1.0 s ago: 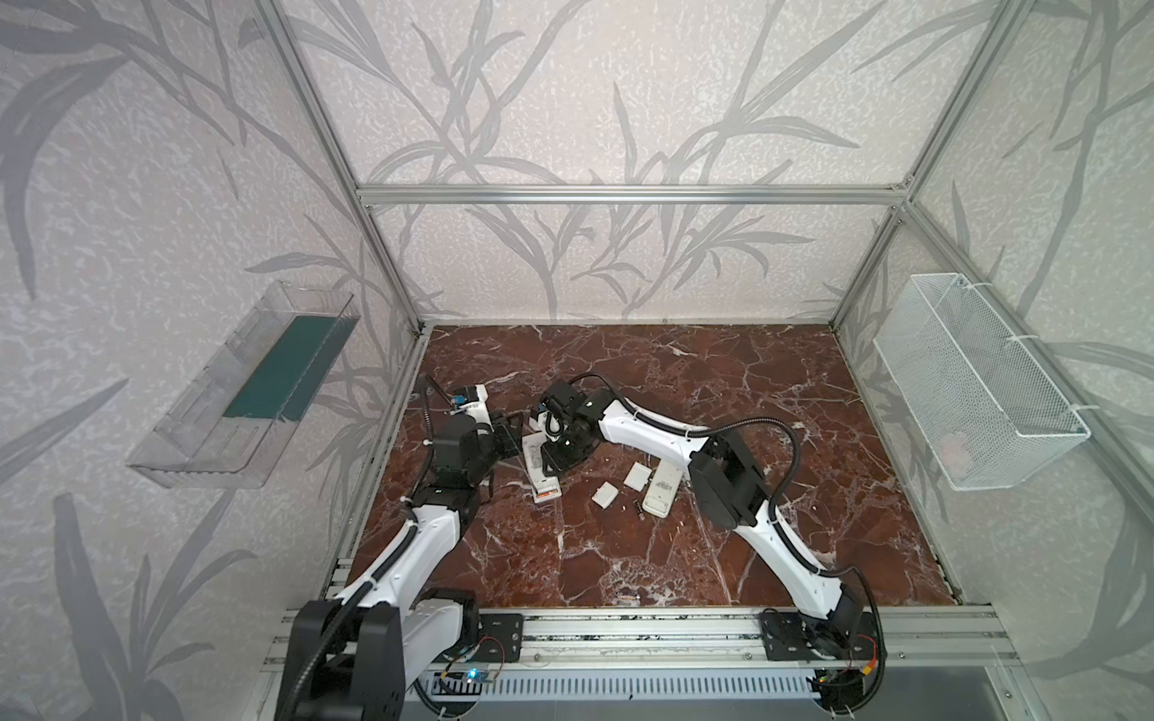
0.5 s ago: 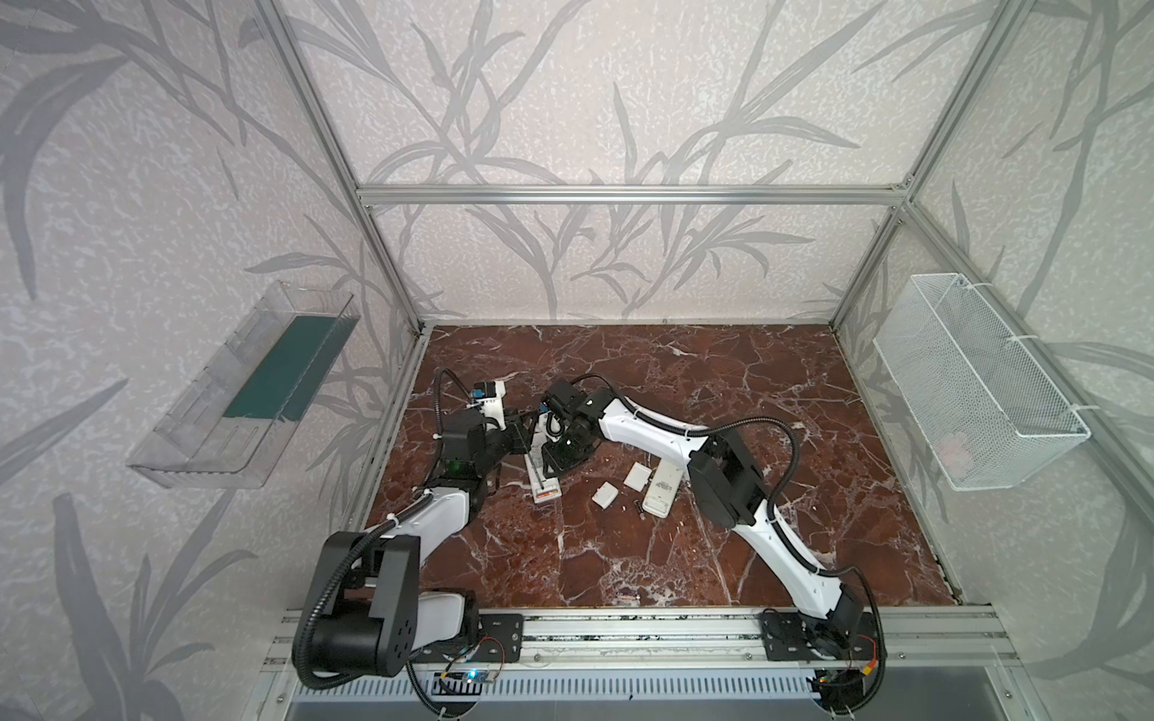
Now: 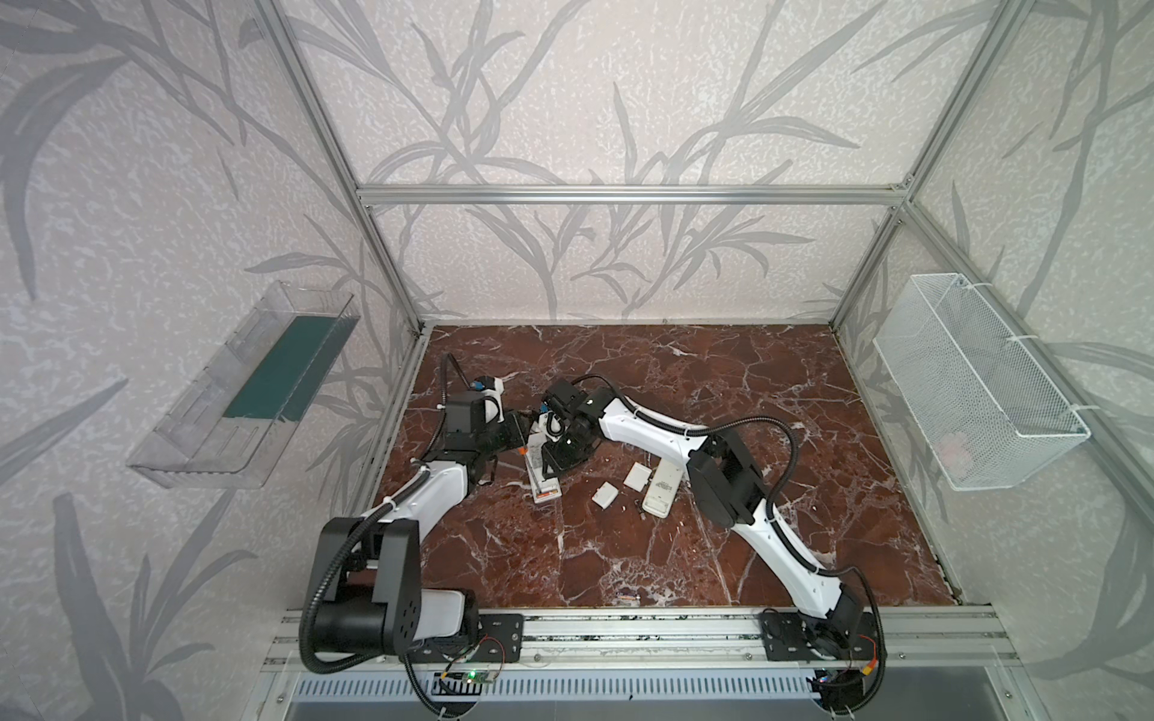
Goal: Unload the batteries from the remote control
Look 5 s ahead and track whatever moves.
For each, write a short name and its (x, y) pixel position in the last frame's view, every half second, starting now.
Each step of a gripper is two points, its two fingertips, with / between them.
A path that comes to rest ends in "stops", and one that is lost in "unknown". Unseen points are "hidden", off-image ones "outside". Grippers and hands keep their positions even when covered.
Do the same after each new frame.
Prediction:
orange-handled screwdriver: (526, 458) (525, 460) (525, 463) (525, 466) (533, 458) (546, 445) (579, 434) stops
small orange battery: (546, 490) (546, 490) (551, 511) (561, 555) (565, 571) stops
robot's left gripper: (524, 420)/(533, 418) (518, 429)/(524, 423) (516, 431)/(522, 425) (517, 435)/(522, 430) (512, 409)/(518, 404) (543, 408)/(551, 404) (589, 404)/(598, 401) (589, 407)/(599, 405) (577, 394)/(600, 393) (500, 338)/(548, 344) (446, 415)/(493, 411)
robot's right gripper: (545, 477)/(556, 471) (545, 478)/(556, 472) (545, 478)/(556, 472) (545, 477)/(556, 470) (547, 454)/(561, 443) (621, 430)/(637, 422) (691, 441)/(709, 437) (701, 447)/(723, 443) (734, 438)/(775, 435) (765, 438)/(816, 436) (765, 445)/(812, 445)

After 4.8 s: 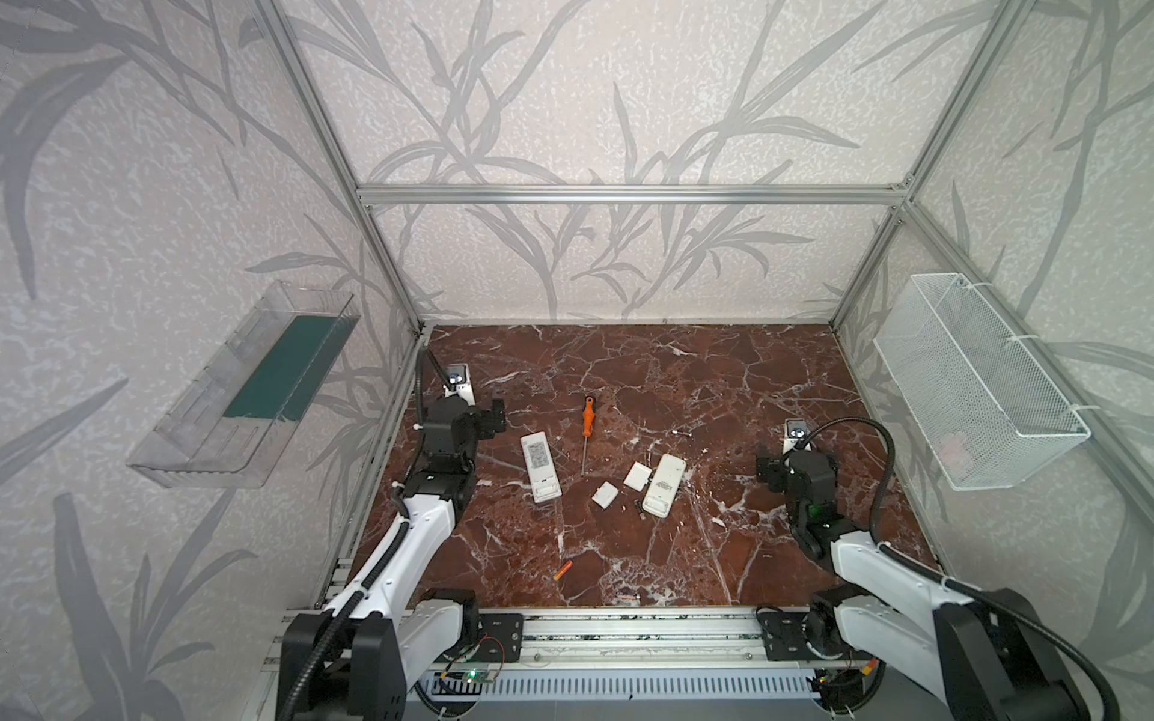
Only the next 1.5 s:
robot's left gripper: (447, 395)/(496, 393) (450, 420)/(494, 414) stops
robot's right gripper: (768, 447)/(817, 448) (756, 433)/(802, 434) (748, 412)/(792, 411) (747, 417)/(791, 416)

